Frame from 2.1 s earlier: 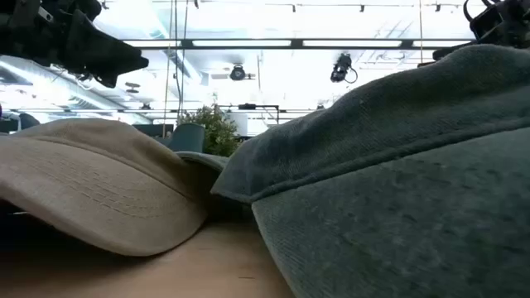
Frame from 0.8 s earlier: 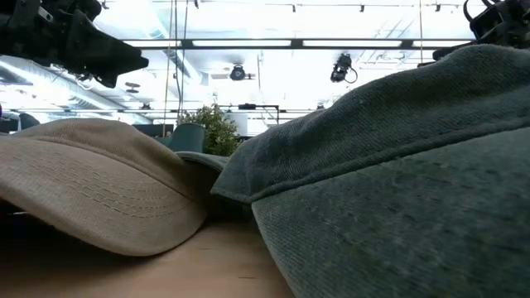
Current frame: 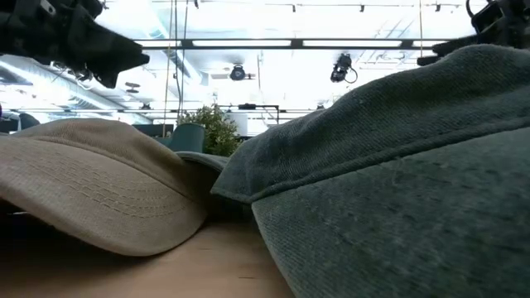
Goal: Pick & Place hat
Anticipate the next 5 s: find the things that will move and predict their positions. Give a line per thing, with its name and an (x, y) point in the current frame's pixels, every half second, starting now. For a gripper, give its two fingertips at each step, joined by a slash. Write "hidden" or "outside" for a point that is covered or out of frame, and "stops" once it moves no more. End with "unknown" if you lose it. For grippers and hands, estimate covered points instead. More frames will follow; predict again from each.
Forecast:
tan baseball cap: hidden hidden hidden hidden hidden hidden hidden (80, 88) (135, 90) hidden hidden
tan baseball cap: (101, 184) (101, 184) (101, 184) (101, 184) (105, 185) (109, 186) stops
robot's left gripper: (150, 59)/(143, 49) (150, 54)/(145, 44) outside outside outside outside outside (101, 53)/(101, 52) (154, 63)/(154, 63) (153, 89)/(153, 89) (140, 128)/(142, 127)
robot's right gripper: (433, 47)/(418, 60) (429, 35)/(414, 49) (428, 50)/(413, 63) (428, 61)/(414, 73) (429, 62)/(414, 74) (428, 61)/(414, 74) (428, 61)/(414, 74) (428, 54)/(414, 68) (428, 54)/(414, 68) (428, 55)/(414, 68) (428, 61)/(414, 74)

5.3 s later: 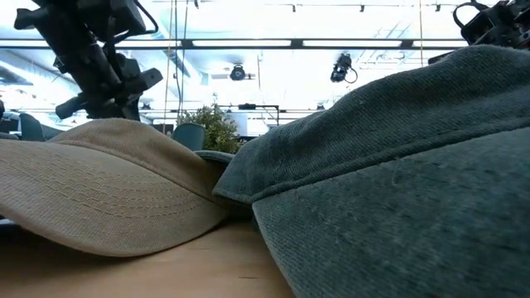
tan baseball cap: (113, 186) (113, 186) (113, 186) (113, 186) (113, 186) (113, 186) (113, 187) (116, 184) (112, 137) (98, 58) (130, 30)
dark green baseball cap: (229, 180) (229, 180) (229, 180) (229, 180) (229, 180) (229, 180) (229, 180) (229, 179) (226, 166) (212, 144) (208, 137)
robot's left gripper: (136, 138)/(142, 136) (143, 97)/(152, 92) (148, 61)/(144, 49) (142, 69)/(128, 54) (167, 85)/(145, 58) (167, 86)/(145, 58) (128, 139)/(92, 116) (111, 175)/(90, 168) (121, 107)/(120, 107) (119, 29)/(119, 29) outside
robot's right gripper: (429, 64)/(415, 76) (431, 41)/(416, 55) (429, 36)/(413, 50) (429, 43)/(413, 56) (422, 8)/(407, 23) (423, 24)/(397, 48) (436, 87)/(409, 109) (436, 88)/(409, 110) (429, 86)/(403, 107) (423, 79)/(397, 100) (418, 76)/(389, 94)

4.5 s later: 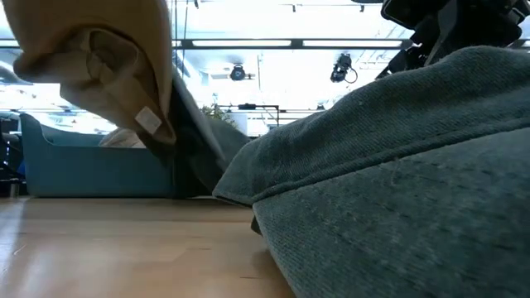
tan baseball cap: (98, 58) (130, 30) (133, 43) (118, 85) (102, 127) (94, 146) stops
dark green baseball cap: (212, 144) (208, 137) (204, 144) (198, 160) (193, 176) (190, 182) stops
robot's left gripper: (119, 29)/(119, 29) outside outside (161, 30)/(161, 30) (143, 121)/(143, 121) (128, 162)/(135, 161) (152, 127)/(162, 128) (164, 115)/(173, 117) (168, 112)/(177, 112) (177, 108)/(187, 107) (176, 104)/(184, 102)
robot's right gripper: (423, 79)/(397, 100) (418, 76)/(389, 94) (416, 77)/(386, 93) (413, 72)/(384, 89) (411, 69)/(381, 86) (409, 66)/(380, 83) (408, 62)/(380, 81) (498, 63)/(454, 94) outside outside outside

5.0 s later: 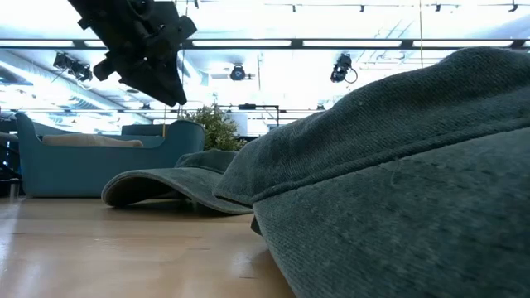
tan baseball cap: hidden hidden hidden hidden hidden hidden hidden hidden (164, 76) (99, 88) (93, 137)
dark green baseball cap: (406, 182) (406, 182) (393, 182) (332, 182) (293, 184) (286, 184) stops
robot's left gripper: (176, 104)/(184, 102) (179, 100)/(188, 97) (227, 57)/(231, 49) (247, 27)/(246, 13) outside (292, 51)/(285, 38) (291, 89)/(288, 79) (278, 103)/(278, 103) (195, 60)/(196, 60) (137, 83)/(139, 82) (135, 132)/(138, 132)
robot's right gripper: outside outside outside (508, 126)/(503, 127) (362, 61)/(362, 62) (327, 79)/(327, 79) (312, 79)/(311, 79) (315, 84)/(307, 83) (342, 68)/(327, 74) (347, 73)/(331, 77) (348, 74)/(332, 78)

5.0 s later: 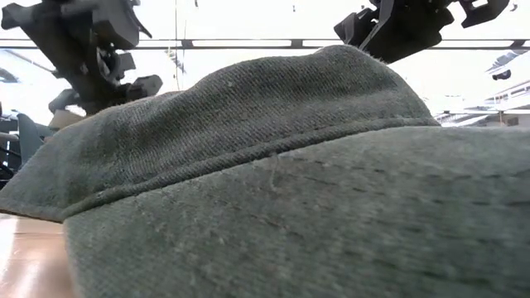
tan baseball cap: (93, 137) (95, 132) (97, 128) stops
dark green baseball cap: hidden hidden hidden hidden hidden hidden hidden (416, 103) (418, 117) (421, 131) hidden
robot's left gripper: (135, 132)/(138, 132) (136, 142)/(149, 141) (169, 90)/(181, 88) (177, 85)/(188, 82) stops
robot's right gripper: (348, 74)/(332, 78) (348, 74)/(332, 78) (346, 73)/(332, 78) (313, 101)/(308, 101) (311, 168)/(315, 165) (315, 184)/(315, 184) (328, 116)/(328, 116) (372, 67)/(372, 67) (395, 112)/(395, 112) (395, 149)/(395, 149) (400, 153)/(395, 148)

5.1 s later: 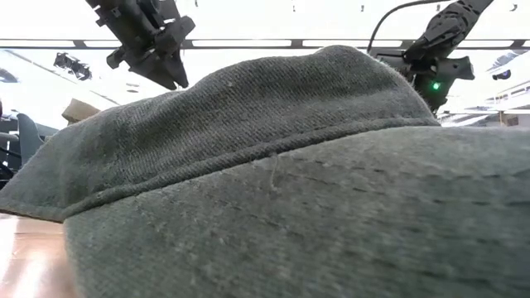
dark green baseball cap: hidden hidden (412, 105) (421, 122) hidden hidden hidden hidden hidden hidden hidden
robot's left gripper: (176, 89)/(187, 87) (176, 96)/(187, 96) (180, 96)/(191, 94) (227, 65)/(234, 55) (227, 66)/(234, 56) (226, 67)/(233, 57) (224, 70)/(230, 60) (221, 67)/(227, 56) (208, 49)/(208, 32) stops
robot's right gripper: (402, 149)/(395, 142) (394, 121)/(389, 115) (392, 130)/(392, 130) (407, 147)/(407, 147) (370, 132)/(370, 132) (409, 150)/(409, 150) (419, 154)/(419, 154) (379, 109)/(379, 109) (358, 55)/(354, 60) outside/(343, 33) (496, 48)/(360, 106)

